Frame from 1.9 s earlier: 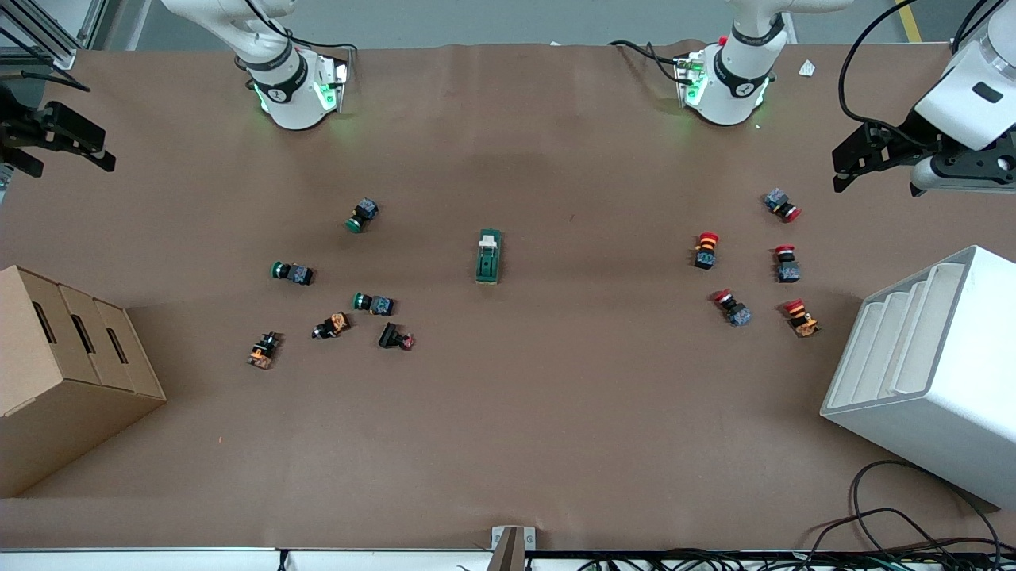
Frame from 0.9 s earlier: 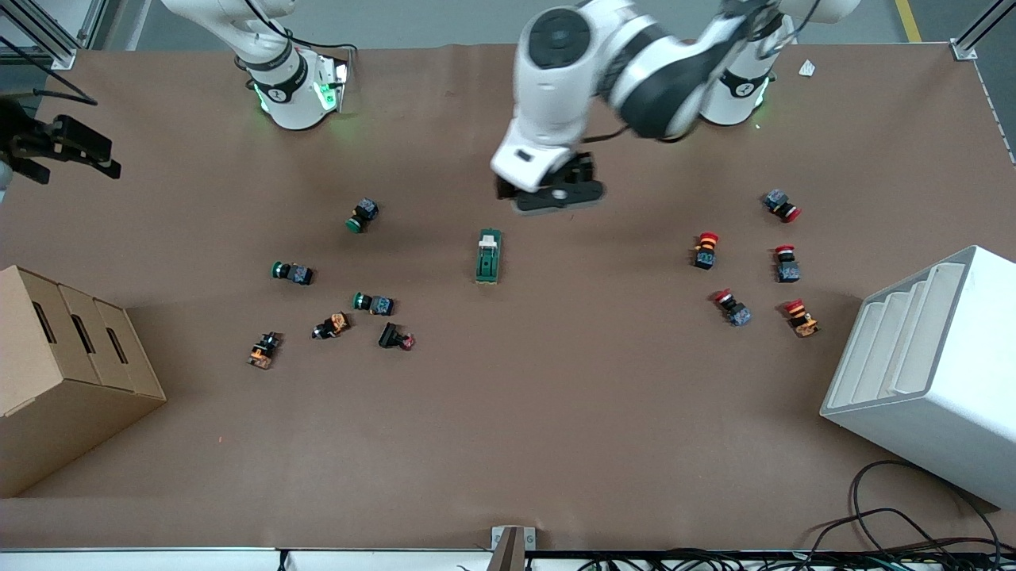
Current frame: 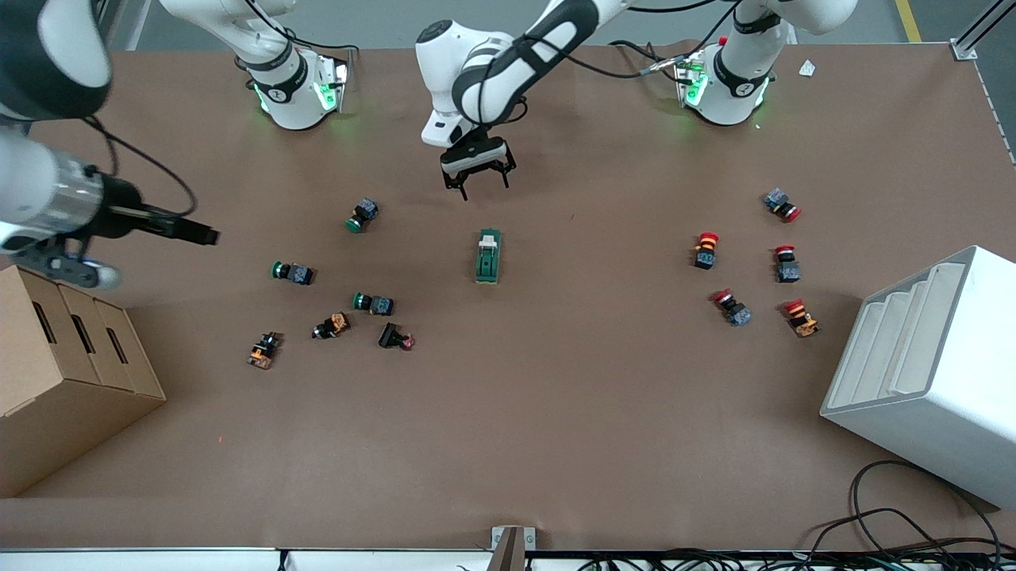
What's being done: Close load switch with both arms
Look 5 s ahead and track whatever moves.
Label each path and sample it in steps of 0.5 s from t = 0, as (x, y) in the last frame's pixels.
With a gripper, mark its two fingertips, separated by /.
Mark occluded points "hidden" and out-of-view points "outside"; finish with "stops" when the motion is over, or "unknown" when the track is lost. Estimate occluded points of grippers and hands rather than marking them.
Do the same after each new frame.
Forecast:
robot's left gripper: (466, 198)/(504, 186) (469, 206)/(506, 200) (471, 223)/(509, 222) (470, 234)/(509, 236) stops
robot's right gripper: (167, 223)/(216, 238) (331, 229)/(372, 254) (420, 240)/(453, 265) (455, 238)/(487, 259) (470, 236)/(502, 255) (478, 235)/(510, 253) (484, 239)/(514, 258) (485, 239)/(515, 260) (495, 261)/(524, 284) (495, 273)/(524, 296) (493, 273)/(525, 291)

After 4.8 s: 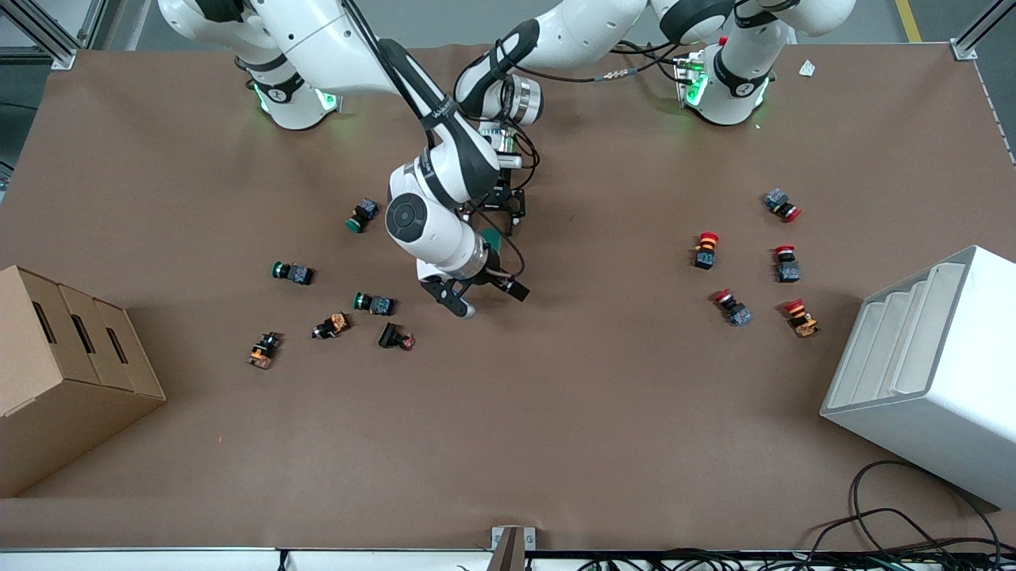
robot's left gripper: (471, 234)/(509, 237) (471, 234)/(509, 237) (471, 234)/(509, 237) (471, 234)/(509, 237) (471, 235)/(509, 237) (471, 235)/(509, 238) (467, 240)/(506, 240) (457, 249)/(498, 236) (502, 269)/(550, 248) (640, 304)/(700, 284) (761, 271)/(828, 260)
robot's right gripper: (494, 273)/(524, 294) (492, 274)/(526, 289) (492, 279)/(527, 291) (492, 282)/(527, 293) (460, 303)/(496, 314) (343, 318)/(388, 322) (196, 317)/(247, 319) (137, 265)/(193, 267) (121, 239)/(178, 240) (103, 229)/(160, 230) (90, 217)/(149, 218)

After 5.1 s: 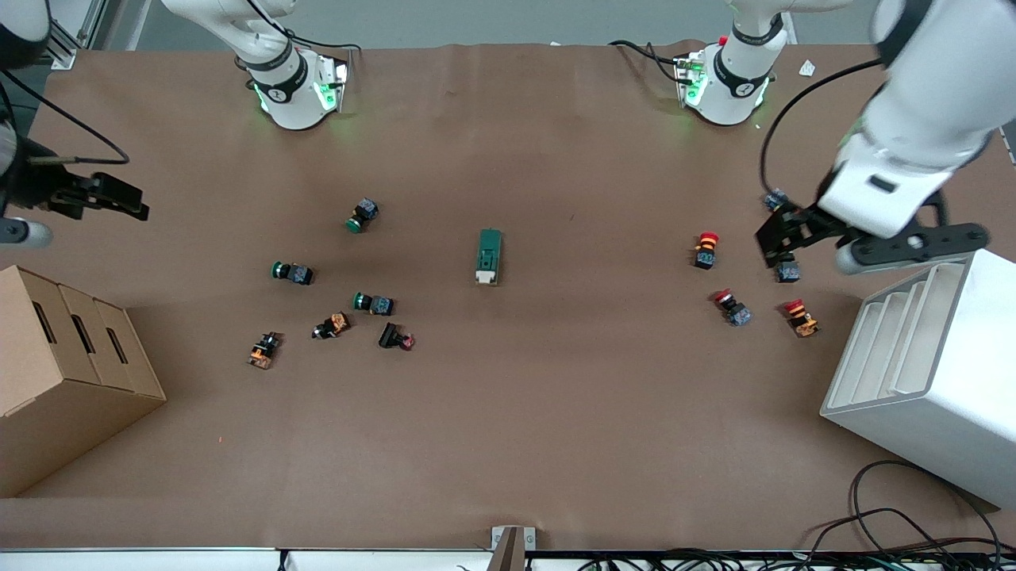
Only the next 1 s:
robot's left gripper: (770, 264)/(837, 254) (830, 214)/(898, 214) (847, 196)/(916, 195)
robot's right gripper: (84, 214)/(145, 215) (57, 197)/(122, 198) (62, 183)/(126, 183)

